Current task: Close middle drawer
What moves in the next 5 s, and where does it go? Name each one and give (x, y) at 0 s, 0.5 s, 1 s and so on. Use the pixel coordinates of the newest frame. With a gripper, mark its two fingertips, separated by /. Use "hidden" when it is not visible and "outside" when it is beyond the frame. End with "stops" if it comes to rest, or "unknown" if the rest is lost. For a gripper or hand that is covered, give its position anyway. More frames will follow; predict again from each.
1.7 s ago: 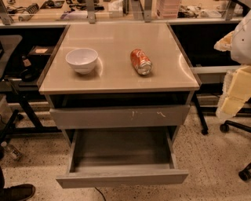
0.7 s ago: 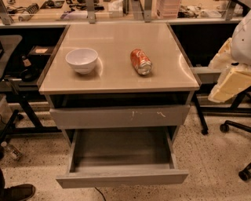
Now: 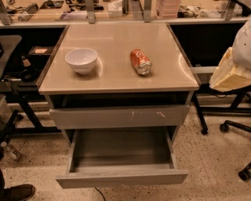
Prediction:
robot gripper: (212, 86)/(211, 81) (206, 121)/(205, 115) (201, 155)/(199, 149) (197, 177)/(195, 171) (189, 189)/(187, 184) (175, 199)/(174, 199) (166, 199)/(164, 199) (161, 199)/(159, 199) (157, 199)/(156, 199) (154, 199)/(153, 199) (149, 197)/(148, 194)

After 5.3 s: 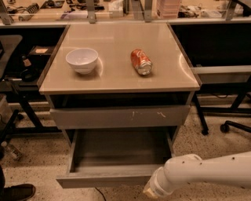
gray middle drawer: (122, 155) (122, 155) (122, 155) (122, 155) (122, 151) (122, 146) stops
robot gripper: (146, 193)/(145, 189) (144, 189)/(143, 185) (144, 187)/(143, 183) (144, 187)/(143, 183) (142, 194)/(147, 174) (140, 199)/(152, 165) (140, 199)/(150, 167) (142, 192)/(145, 177) (142, 185)/(142, 179) (140, 178)/(140, 175) (138, 174)/(138, 171)

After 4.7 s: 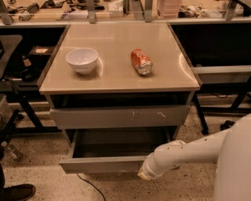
gray middle drawer: (122, 146) (122, 146) (122, 146) (122, 146) (122, 146) (121, 140) stops
robot gripper: (139, 176)/(139, 173) (137, 172)/(137, 170) (137, 171)/(137, 168) (136, 173)/(137, 167) (135, 179)/(139, 163) (133, 185)/(144, 154) (134, 183)/(143, 157) (135, 175)/(139, 164) (136, 172)/(137, 167) (136, 170)/(136, 167) (135, 165)/(135, 162)

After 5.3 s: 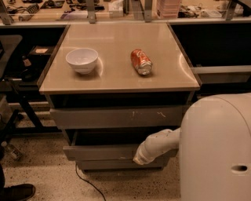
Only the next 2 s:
gray middle drawer: (121, 138) (121, 138) (121, 138) (121, 136) (120, 132)
robot gripper: (135, 161)/(135, 159) (134, 160)/(134, 157) (134, 159)/(134, 156) (133, 162)/(136, 152) (129, 174)/(140, 142)

